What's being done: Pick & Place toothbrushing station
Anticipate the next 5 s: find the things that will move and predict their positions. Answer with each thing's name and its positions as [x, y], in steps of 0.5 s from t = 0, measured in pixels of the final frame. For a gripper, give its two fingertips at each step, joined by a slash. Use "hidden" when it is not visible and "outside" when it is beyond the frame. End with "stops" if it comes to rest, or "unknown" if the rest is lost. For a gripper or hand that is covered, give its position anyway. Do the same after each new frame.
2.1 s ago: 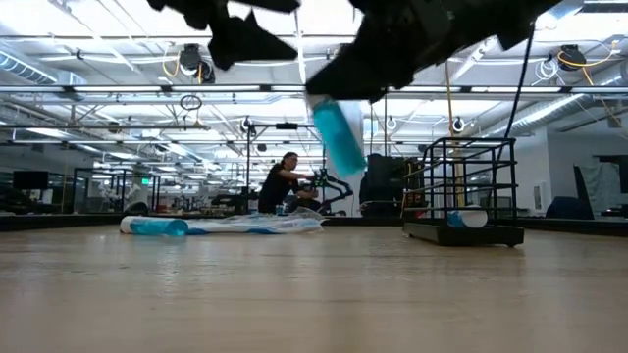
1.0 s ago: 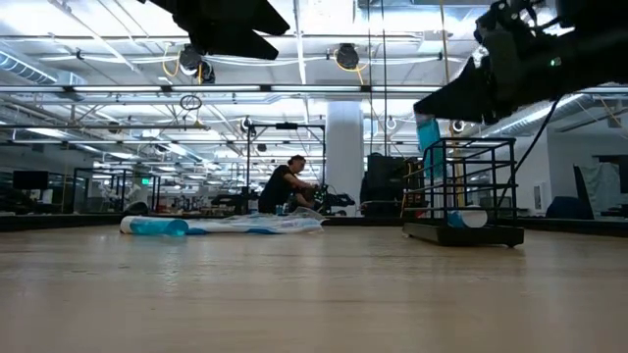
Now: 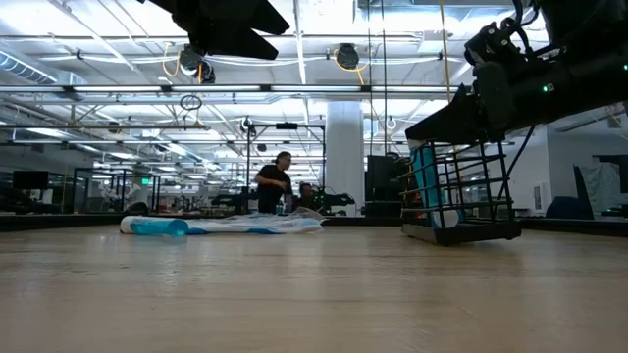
blue mouthwash bottle: [425, 175] [440, 178] [456, 182] [468, 185] stops
robot's left gripper: [278, 54]/[287, 32] [277, 56]/[287, 33] [277, 56]/[287, 33] [277, 56]/[287, 33] [277, 56]/[287, 33] [275, 60]/[289, 29] [208, 149]/[234, 131] [123, 168]/[154, 173] [134, 213]/[169, 210] [174, 206]/[198, 201] [191, 222]/[218, 216]
robot's right gripper: [407, 132]/[409, 134] [432, 107]/[434, 109] [448, 129]/[450, 130] [450, 135]/[453, 136] [444, 116]/[446, 118] [443, 26]/[443, 37] outside/[460, 7] [462, 9]/[459, 26] stops

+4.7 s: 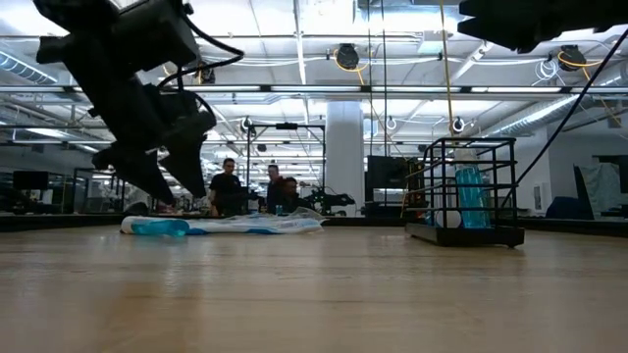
blue mouthwash bottle: [155, 227] [145, 228] [119, 229] [113, 229] [99, 231] [90, 232] [85, 232] [83, 231] [89, 230] [109, 230] [141, 230]
robot's left gripper: [176, 202]/[205, 197] [182, 235]/[209, 221] [169, 208]/[203, 186] [109, 221]/[157, 218] [110, 194]/[158, 195] [38, 224]/[103, 229] [50, 246]/[111, 245] [67, 244]/[98, 245] [86, 238]/[116, 241] [107, 226]/[136, 228] [179, 172]/[190, 168]

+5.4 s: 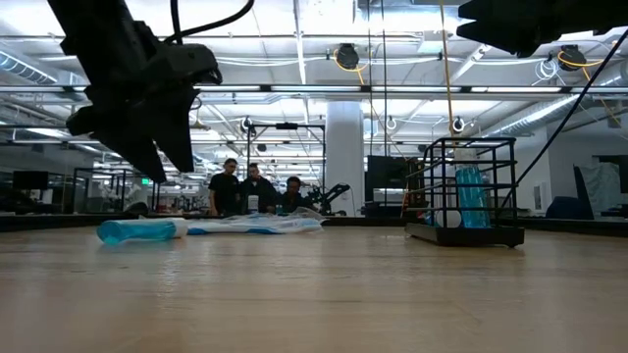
blue mouthwash bottle: [141, 230] [147, 230] [151, 230] [159, 225] [198, 183] [276, 98] [323, 51] [335, 38] [336, 42] stops
robot's left gripper: [164, 181]/[188, 174] [127, 222]/[160, 223] [128, 250]/[159, 256] [128, 249]/[148, 252] [166, 201]/[182, 200] [269, 112]/[281, 104] [313, 76]/[320, 70] [326, 65]/[330, 57] [326, 69]/[330, 61] [324, 71]/[329, 63] [323, 73]/[328, 65]
robot's right gripper: [459, 13]/[458, 30] [459, 15]/[458, 31] [459, 15]/[458, 32] [459, 14]/[458, 32] [459, 14]/[458, 32] [444, 20]/[441, 42] [398, 16]/[390, 37] [372, 17]/[363, 39] [363, 12]/[355, 36] [357, 17]/[351, 37] [354, 14]/[349, 29]

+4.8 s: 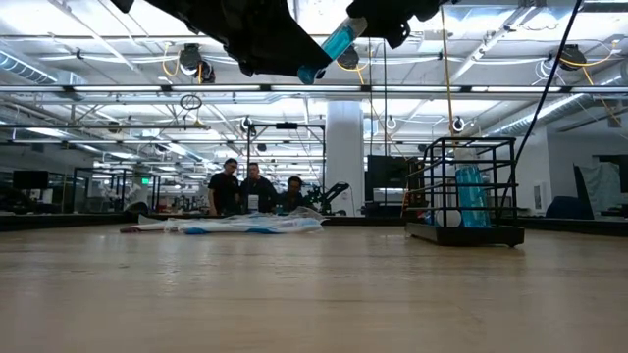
blue mouthwash bottle: [470, 187] [470, 187] [470, 187] [470, 187] [470, 187] [470, 187] [472, 187] [480, 187] [487, 185] [485, 186] [482, 187]
blue mouthwash bottle: [334, 45] [334, 46] [334, 46] [334, 49] [384, 69] [438, 96] [452, 124] [459, 138] [465, 162] [465, 170] [459, 171]
robot's left gripper: [323, 73]/[328, 65] [323, 73]/[328, 65] [323, 73]/[328, 65] [323, 73]/[328, 65] [322, 47]/[332, 20] [321, 49]/[332, 20] [317, 59]/[328, 31] stops
robot's right gripper: [354, 13]/[348, 30] [356, 20]/[351, 34] [356, 21]/[351, 34] [356, 27]/[353, 34] [396, 26]/[394, 32] [447, 79]/[444, 83] [452, 97]/[449, 100] [462, 111]/[458, 113] [467, 135]/[463, 138] [466, 146]/[462, 148] [460, 145]/[456, 148]

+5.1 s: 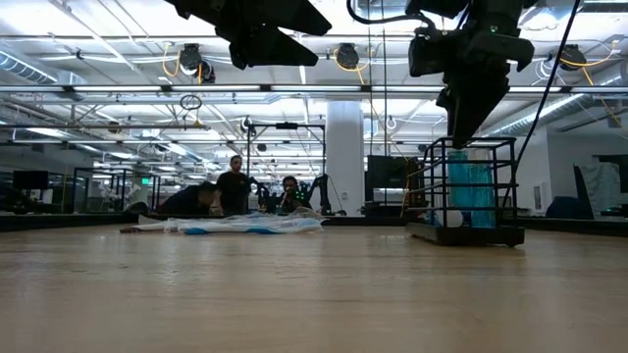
blue mouthwash bottle: [458, 171] [462, 171] [465, 171] [465, 177] [464, 184] stops
robot's left gripper: [317, 60]/[328, 32] [317, 60]/[328, 32] [317, 60]/[328, 32] [317, 60]/[328, 32] [317, 60]/[328, 32] [310, 65]/[320, 41] [240, 105]/[259, 97] [211, 179]/[229, 182] [198, 222]/[212, 231] [192, 235]/[198, 237] [203, 227]/[203, 227]
robot's right gripper: [457, 144]/[454, 147] [462, 144]/[459, 147] [467, 145]/[463, 149] [469, 145]/[464, 149] [458, 130]/[454, 135] [440, 66]/[437, 76] outside outside [428, 17]/[422, 24] [422, 34]/[420, 43] [422, 33]/[420, 44]

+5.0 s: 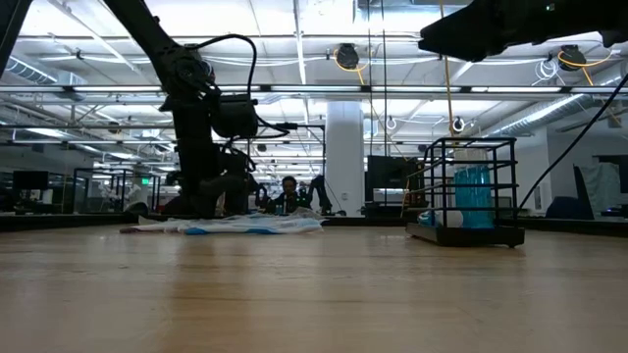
wrapped purple toothbrush: hidden [285, 102] [326, 75] [342, 65] [341, 69] [344, 69] [367, 60] [425, 63] [444, 111] [443, 142] [442, 159]
robot's left gripper: [203, 227]/[203, 227] [272, 115]/[273, 115] [330, 78]/[330, 78] [334, 91]/[334, 91] [333, 95]/[333, 95] [333, 95]/[333, 95] [332, 98]/[336, 89] [327, 112]/[335, 97] stops
robot's right gripper: [422, 33]/[420, 44] [419, 42]/[423, 54] [379, 44]/[382, 63] [358, 29]/[360, 50] [353, 36]/[354, 47] [354, 46]/[354, 47] [371, 26]/[371, 26] [436, 34]/[436, 34] [436, 86]/[436, 86] [429, 117]/[429, 117] [432, 129]/[433, 129]

